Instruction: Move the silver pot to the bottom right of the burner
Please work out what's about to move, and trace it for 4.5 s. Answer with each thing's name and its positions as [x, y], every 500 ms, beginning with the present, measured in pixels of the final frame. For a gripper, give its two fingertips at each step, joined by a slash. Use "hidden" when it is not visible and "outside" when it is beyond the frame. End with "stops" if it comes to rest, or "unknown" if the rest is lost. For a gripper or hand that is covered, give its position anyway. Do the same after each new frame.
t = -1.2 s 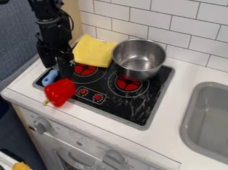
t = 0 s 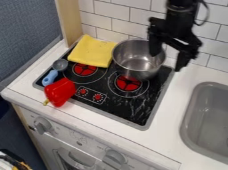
silver pot: [139, 60] [139, 60] [140, 60] [142, 61] [137, 59] [123, 57] [117, 74] [112, 94] [113, 99] [114, 100]
black robot gripper: [154, 55]/[177, 71] [158, 58]/[181, 72] [154, 65]/[171, 77] [158, 74]/[165, 83] [153, 67]/[158, 71] [139, 60]/[144, 64] [132, 81]/[136, 86] [126, 108]/[130, 113] [115, 97]/[127, 109] [104, 81]/[126, 99]

